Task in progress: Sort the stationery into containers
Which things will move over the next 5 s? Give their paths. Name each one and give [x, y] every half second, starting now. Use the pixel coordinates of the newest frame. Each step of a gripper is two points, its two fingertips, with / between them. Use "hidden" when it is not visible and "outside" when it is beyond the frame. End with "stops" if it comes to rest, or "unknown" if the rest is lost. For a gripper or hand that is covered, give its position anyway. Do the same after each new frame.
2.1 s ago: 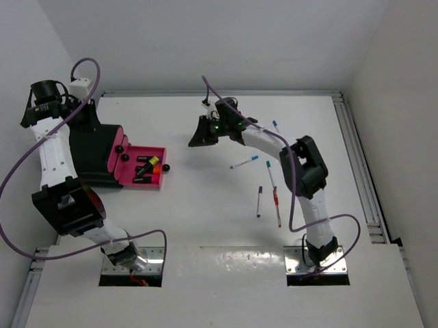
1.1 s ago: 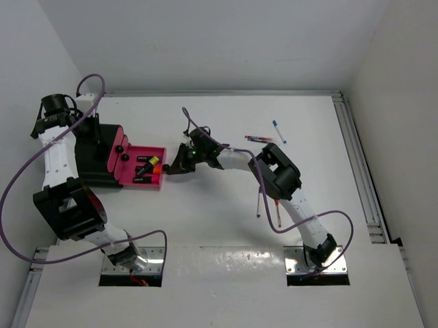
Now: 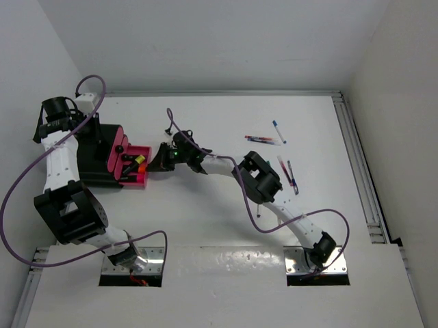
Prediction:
pink drawer with highlighters: [132, 167] [132, 167] [131, 167] [131, 167] [129, 167] [124, 167] stops
right gripper: [146, 169]/[147, 172] [146, 170]/[147, 173] [147, 171]/[148, 174] [148, 174]/[149, 176] [143, 175]/[143, 177] [134, 172]/[134, 174] [130, 172]/[130, 175] [123, 167]/[124, 170] stops

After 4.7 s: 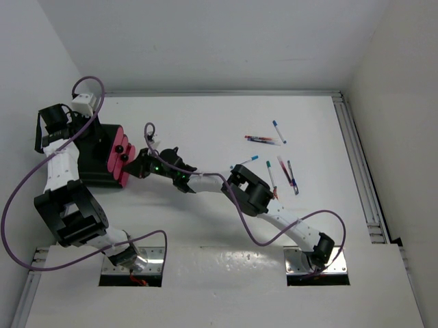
right gripper: [123, 168]/[124, 171] [126, 171]/[127, 174] [126, 172]/[128, 175] [123, 169]/[124, 172] [125, 174]/[126, 177] [128, 157]/[131, 160] [125, 153]/[128, 157] [121, 156]/[123, 161] stops

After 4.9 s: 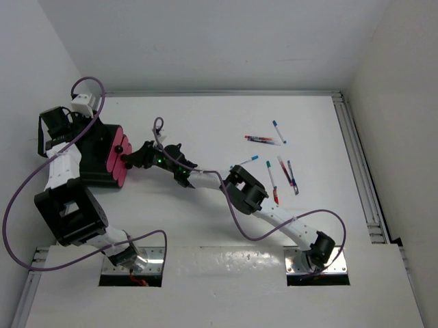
pink pen drawer: [118, 159] [123, 158] [129, 159] stops
red pen: [277, 207] [277, 207] [277, 207] [277, 207] [277, 207] [277, 207] [277, 207] [277, 207] [276, 208] [273, 200] [254, 175]
left gripper: [104, 141]/[99, 141] [105, 141]/[99, 141] [105, 141]/[99, 141] [105, 140]/[100, 140] [109, 136]/[103, 136] [119, 126]/[112, 128] [151, 132]/[143, 140] [168, 143]/[160, 156] [165, 149]/[157, 163] [166, 153]/[158, 169] [177, 152]/[174, 165]
right gripper: [121, 156]/[123, 161] [134, 156]/[135, 161] [142, 158]/[143, 163] [146, 158]/[148, 162] [151, 154]/[159, 161] [165, 142]/[181, 151] [229, 140]/[241, 148] [271, 162]/[277, 171] [272, 193]/[276, 200] [269, 195]/[275, 198] [251, 170]/[254, 172]

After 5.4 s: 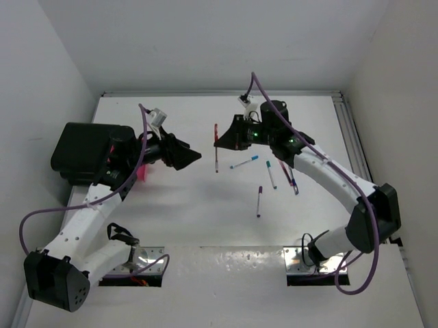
red pen: [216, 148] [192, 144] [167, 136] [140, 149] [136, 155] [138, 158] [142, 159] [144, 160] [144, 160] [144, 160] hidden
dark blue pen: [293, 178] [293, 178] [293, 178] [293, 178] [293, 178] [293, 178] [293, 178] [293, 178] [293, 178] [293, 178] [274, 179]
left gripper: [190, 145]/[201, 156] [193, 152]/[199, 155] [166, 143]/[171, 146] [138, 158]/[142, 158] [133, 160]/[138, 160] [125, 157]/[141, 158] [130, 142]/[144, 143] [132, 140]/[147, 141] [134, 146]/[149, 148] [138, 148]/[152, 144] [166, 150]/[172, 157]
right gripper: [214, 143]/[216, 146] [191, 140]/[194, 143] [220, 129]/[235, 133] [253, 137]/[264, 142] [255, 139]/[266, 143] [257, 141]/[268, 145] [273, 153]/[282, 155] [284, 163]/[292, 164] [289, 174]/[298, 173] [289, 171]/[294, 171] [268, 170]/[271, 171]

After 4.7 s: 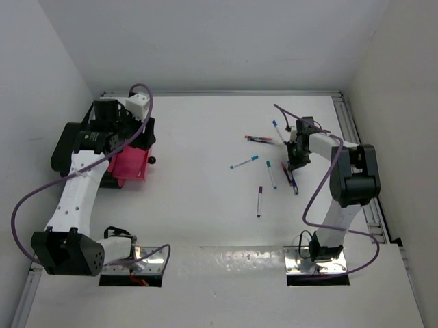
dark blue pen: [293, 178] [261, 179] [240, 183] [235, 189] [232, 191] [224, 172] [179, 148] [139, 149] [135, 154] [138, 158] [141, 161]
left gripper: [140, 148]/[154, 143] [183, 152]/[185, 166] [207, 168]/[223, 183] [216, 170]/[232, 182] [223, 176]/[233, 184] [220, 165]/[225, 170] [178, 150]/[181, 153] [137, 154]/[141, 154] [133, 157]/[137, 157] [130, 155]/[138, 156] [127, 138]/[140, 139]
right gripper: [288, 170]/[292, 170] [254, 169]/[257, 171] [231, 172]/[234, 175] [226, 175]/[228, 178] [222, 178]/[225, 181] [233, 161]/[240, 164] [261, 147]/[273, 148] [277, 154]/[290, 154] [277, 158]/[290, 158] [280, 160]/[291, 159] [285, 166]/[295, 163]

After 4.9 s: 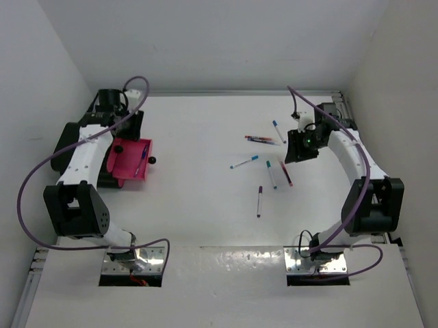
pink and black pen: [285, 171] [285, 171] [285, 171] [276, 155] [239, 140] [219, 136] [214, 137] [195, 129] [157, 132] [133, 152] [136, 157]
left gripper: [124, 139]/[138, 140] [139, 133]/[151, 136] [145, 135]/[155, 139] [163, 130]/[176, 141] [194, 130]/[204, 140] [208, 128]/[214, 135] [211, 126]/[215, 130] [196, 118]/[200, 121] [158, 123]/[162, 125] [132, 145]/[136, 146] [130, 142]/[138, 143]
right gripper: [285, 163]/[295, 161] [284, 175]/[293, 173] [284, 173]/[290, 171] [274, 156]/[278, 158] [237, 142]/[239, 145] [218, 139]/[220, 141] [212, 139]/[215, 142] [220, 137]/[226, 140] [237, 135]/[248, 139] [245, 137]/[256, 141] [247, 136]/[259, 140]

